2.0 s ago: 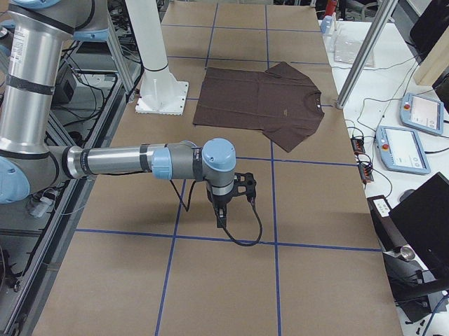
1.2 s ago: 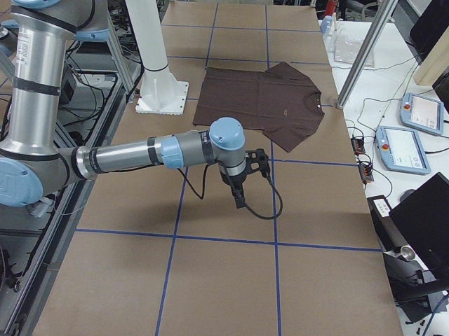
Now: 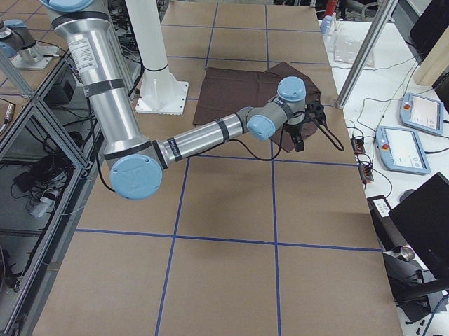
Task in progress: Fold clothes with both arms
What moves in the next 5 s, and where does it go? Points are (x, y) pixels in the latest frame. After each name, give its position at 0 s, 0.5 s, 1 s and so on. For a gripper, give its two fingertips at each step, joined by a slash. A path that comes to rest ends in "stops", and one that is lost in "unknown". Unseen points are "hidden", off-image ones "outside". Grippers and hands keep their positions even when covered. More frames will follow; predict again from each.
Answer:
robot's right gripper: (291, 132)/(298, 150) (295, 128)/(298, 143) (290, 136)/(292, 148) (289, 142)/(291, 152) (288, 145)/(289, 154) (287, 145)/(289, 154) (287, 145)/(288, 154) (287, 145)/(288, 154) (287, 149)/(288, 150) (291, 141)/(291, 141) (294, 124)/(294, 124)

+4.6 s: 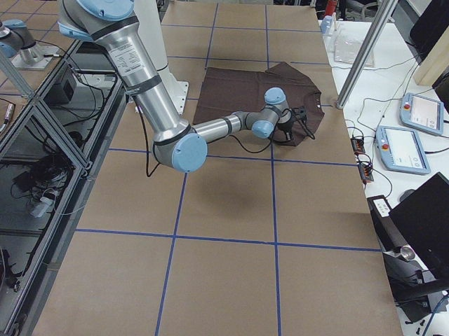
robot's left gripper: outside outside outside outside (278, 11)/(273, 16) (283, 38)/(282, 42) (289, 50)/(289, 54) (287, 58)/(287, 61) (284, 62)/(284, 65) stops
robot's right gripper: (291, 139)/(291, 139) (294, 116)/(294, 116) (291, 103)/(291, 103) (290, 94)/(291, 103) (291, 95)/(295, 108) (290, 101)/(295, 115) (290, 103)/(295, 117) stops

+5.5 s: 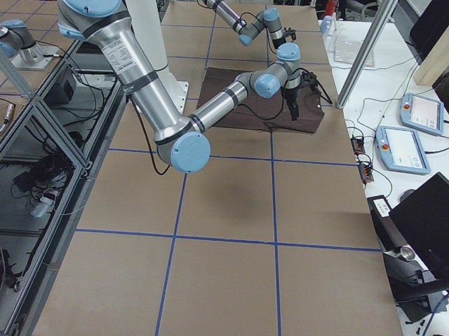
robot's left gripper: (285, 67)/(285, 67) (284, 78)/(284, 78) (283, 80)/(283, 82) (277, 70)/(278, 77) (263, 60)/(261, 66) (241, 59)/(239, 65) (222, 60)/(220, 66) (211, 67)/(210, 71) stops
robot's right gripper: (289, 106)/(294, 120) (289, 106)/(294, 120) (289, 106)/(293, 120) (281, 98)/(285, 113) (250, 85)/(248, 100) (220, 89)/(215, 103) (209, 92)/(203, 105) stops

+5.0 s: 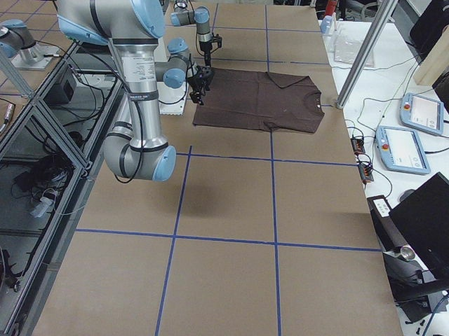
dark brown T-shirt: (258, 102) (258, 102) (258, 101) (258, 101) (258, 101) (258, 101) (258, 101) (258, 100) (258, 100) (251, 97) (239, 93)
robot's left gripper: (209, 68)/(209, 71) (209, 70)/(209, 70) (209, 69)/(209, 69) (208, 68)/(208, 68) (208, 68)/(208, 68) (208, 67)/(208, 67) (208, 67)/(208, 67) (208, 67)/(208, 67) (208, 67)/(208, 67) (201, 53)/(201, 53) (192, 29)/(192, 29)
robot's right gripper: (208, 91)/(202, 105) (207, 92)/(202, 105) (201, 101)/(196, 111) (198, 111)/(193, 120) (196, 115)/(192, 124) (195, 117)/(192, 124) (196, 119)/(192, 126) (196, 120)/(194, 124) (196, 120)/(196, 120) (193, 103)/(193, 103) (185, 88)/(185, 88)

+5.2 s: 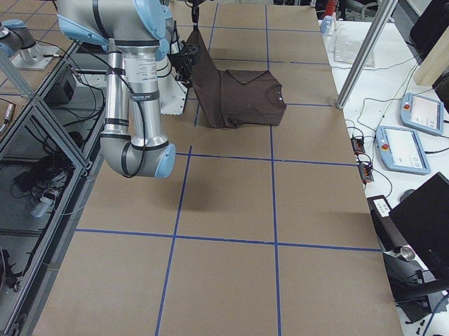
dark brown T-shirt: (235, 91) (240, 93) (246, 96) (250, 97) stops
robot's left gripper: (196, 32)/(196, 32) (222, 38)/(222, 38) (243, 46)/(243, 47) (258, 56)/(258, 57) (261, 62)/(261, 62) (261, 63)/(261, 64) (261, 64)/(261, 64) (262, 63)/(262, 65) (255, 52)/(253, 59) (234, 56)/(233, 63) (224, 67)/(223, 70)
robot's right gripper: (191, 86)/(191, 86) (225, 84)/(224, 84) (255, 98)/(255, 98) (267, 110)/(267, 110) (269, 116)/(269, 116) (269, 119)/(269, 119) (270, 119)/(270, 119) (271, 119)/(270, 122) (272, 110)/(272, 121) stops

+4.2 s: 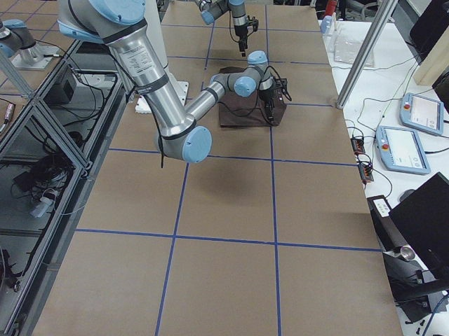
dark brown T-shirt: (251, 97) (251, 97) (251, 97) (251, 97) (251, 97) (257, 94) (266, 88) (273, 84) (279, 81) stops
robot's left gripper: (245, 51)/(243, 58) (227, 63)/(226, 68) (223, 68)/(222, 71) (222, 69)/(221, 72) (222, 70)/(222, 71) (239, 61)/(239, 62) (270, 55)/(270, 55) (299, 55)/(299, 55) (299, 49)/(299, 53) (292, 43)/(290, 51) (291, 43)/(289, 50)
robot's right gripper: (272, 109)/(272, 120) (272, 108)/(272, 120) (272, 109)/(272, 120) (272, 109)/(272, 120) (272, 109)/(271, 121) (272, 109)/(272, 121) (272, 109)/(272, 120) (272, 107)/(272, 119) (272, 103)/(271, 114) (277, 93)/(274, 103) (274, 92)/(272, 98)

